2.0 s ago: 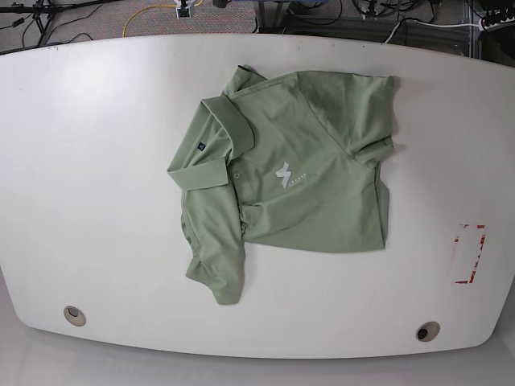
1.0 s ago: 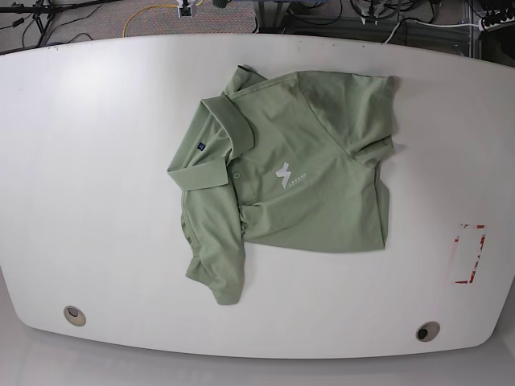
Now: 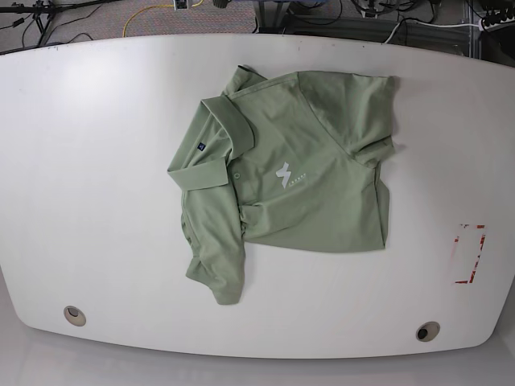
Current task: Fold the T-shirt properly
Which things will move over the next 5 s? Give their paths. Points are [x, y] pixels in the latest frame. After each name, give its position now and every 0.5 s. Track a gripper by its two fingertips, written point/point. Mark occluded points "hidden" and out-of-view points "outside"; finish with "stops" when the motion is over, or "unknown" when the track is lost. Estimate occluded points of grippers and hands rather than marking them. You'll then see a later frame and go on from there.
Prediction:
robot's left gripper: outside outside outside outside outside outside [387, 4]/[366, 0] [389, 5]/[366, 1] [394, 9]/[371, 5] [405, 13]/[382, 9] [406, 18]/[382, 14]

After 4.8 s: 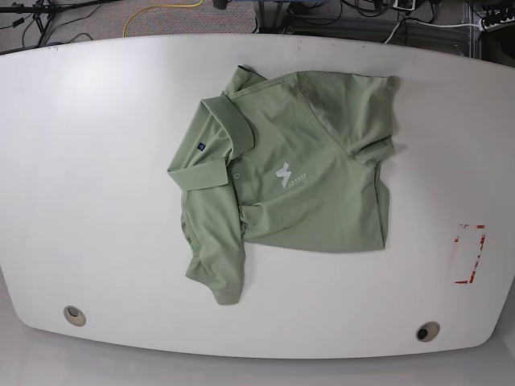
robot's left gripper: [407, 19]/[382, 14] [420, 24]/[395, 19] [436, 48]/[410, 44] [428, 47]/[402, 43] [428, 48]/[403, 44] [439, 64]/[413, 61] [438, 80]/[412, 77] [439, 87]/[412, 85] [442, 103]/[415, 101] [442, 112]/[414, 110] [442, 115]/[414, 114]
robot's right gripper: outside outside [178, 13]/[174, 13] [179, 16]/[175, 17] [177, 15]/[173, 15] [175, 34]/[171, 34] [176, 61]/[172, 62] [180, 71]/[176, 71] [192, 94]/[181, 95] [196, 107]/[176, 108] [197, 130]/[176, 132]

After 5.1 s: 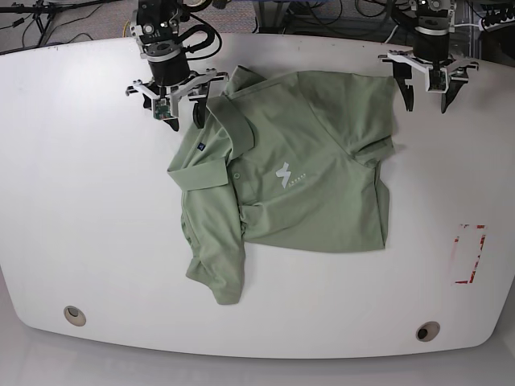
robot's left gripper: [442, 115]/[414, 114] [442, 115]/[413, 113] [443, 115]/[414, 114] [444, 117]/[416, 116] [446, 117]/[418, 115] [449, 116]/[420, 115] [450, 117]/[421, 116] [448, 121]/[420, 120] [450, 127]/[421, 126] [451, 134]/[422, 133] [451, 134]/[422, 134]
robot's right gripper: [198, 130]/[177, 131] [203, 125]/[184, 127] [197, 125]/[178, 126] [194, 124]/[175, 126] [196, 129]/[176, 131] [173, 145]/[152, 144] [177, 134]/[151, 135] [177, 131]/[157, 133] [183, 131]/[161, 133] [178, 131]/[153, 133] [175, 138]/[150, 140]

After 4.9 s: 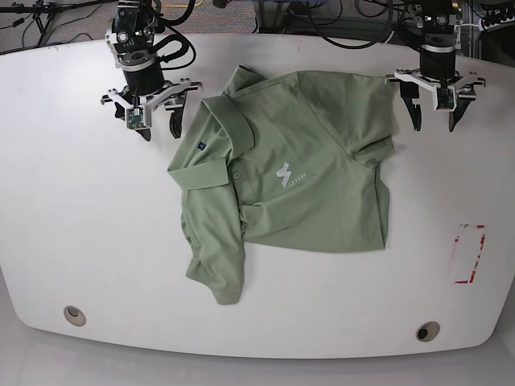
robot's left gripper: [451, 133]/[422, 133] [452, 134]/[424, 134] [457, 141]/[428, 142] [455, 144]/[427, 144] [455, 143]/[427, 143] [455, 144]/[427, 144] [456, 149]/[427, 150] [456, 147]/[426, 147] [454, 143]/[424, 144] [455, 148]/[425, 148] [456, 150]/[426, 151]
robot's right gripper: [175, 138]/[150, 139] [175, 142]/[149, 143] [188, 152]/[163, 153] [193, 153]/[168, 154] [189, 160]/[165, 160] [187, 174]/[164, 175] [198, 176]/[173, 178] [183, 162]/[160, 161] [159, 167]/[138, 163] [176, 161]/[162, 160] [171, 171]/[158, 168]

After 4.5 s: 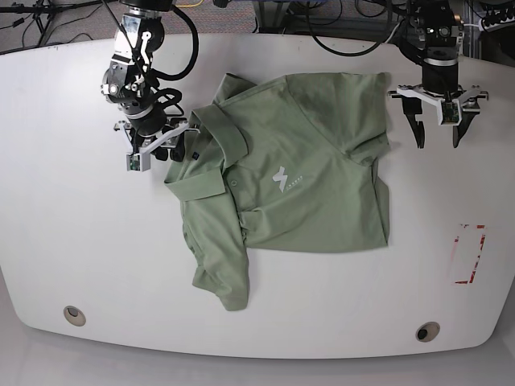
robot's right gripper: [177, 162]/[163, 160] [172, 171]/[158, 168] [167, 166]/[148, 163] [143, 164]/[112, 159] [192, 172]/[174, 170] [169, 166]/[141, 166] [164, 160]/[135, 159] [197, 163]/[168, 163] [196, 163]/[168, 164] [200, 167]/[171, 167] [207, 178]/[179, 177]

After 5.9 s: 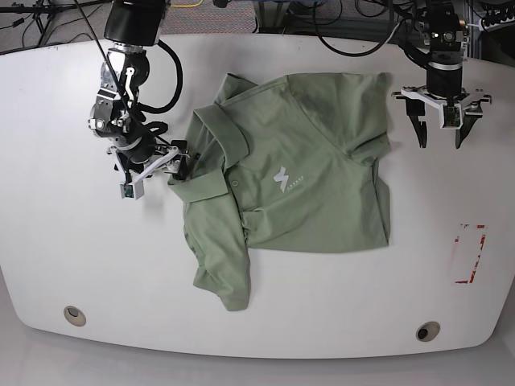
green polo shirt: [284, 176] [284, 176] [284, 176] [284, 176] [284, 176] [283, 175] [279, 174] [263, 176] [263, 186] [263, 197] [262, 203]
robot's left gripper: [457, 150]/[427, 150] [456, 151]/[426, 151] [456, 152]/[427, 152] [456, 153]/[427, 152] [457, 152]/[427, 152] [457, 152]/[427, 152] [456, 153]/[427, 152] [454, 168]/[426, 170] [431, 179]/[403, 179] [405, 179]/[379, 176] [381, 191]/[357, 191]
robot's right gripper: [182, 182]/[154, 179] [172, 204]/[143, 200] [172, 230]/[145, 224] [184, 225]/[159, 218] [206, 229]/[181, 221] [199, 223]/[190, 220] [186, 223]/[185, 223] [174, 239]/[172, 239] [192, 267]/[190, 267] [209, 309]/[207, 310] [213, 307]/[211, 308]

